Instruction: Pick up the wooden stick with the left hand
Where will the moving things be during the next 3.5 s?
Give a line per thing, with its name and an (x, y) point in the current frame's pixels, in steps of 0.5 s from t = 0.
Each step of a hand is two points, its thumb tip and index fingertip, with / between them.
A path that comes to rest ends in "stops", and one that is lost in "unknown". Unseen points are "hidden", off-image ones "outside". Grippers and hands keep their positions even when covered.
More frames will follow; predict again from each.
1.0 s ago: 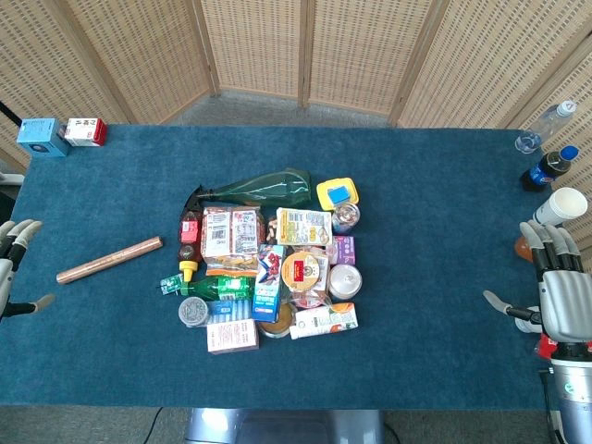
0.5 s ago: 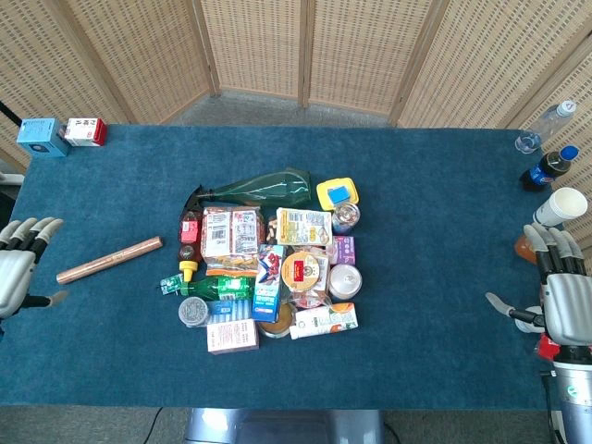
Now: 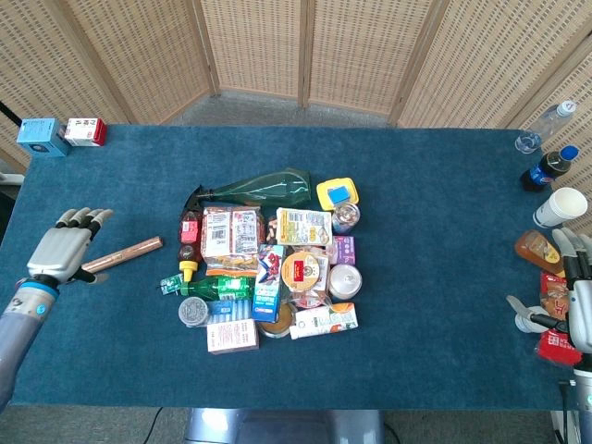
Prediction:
wooden stick: (110, 260) (110, 260) (110, 260) (112, 265) (113, 265) (116, 248) (148, 200) (114, 186)
left robot hand: (107, 276)/(113, 212) (141, 274)/(147, 216) (151, 273)/(155, 235) (150, 262)/(151, 246) (149, 255)/(148, 241) (146, 233)/(143, 218) (128, 205)/(123, 186) (115, 188)/(105, 164)
right robot hand: (508, 297)/(554, 230) (523, 297)/(575, 232) (535, 299)/(590, 235) (540, 300)/(590, 237) (544, 300)/(590, 237) (537, 297)/(590, 235) (535, 296)/(590, 234) (530, 298)/(590, 234)

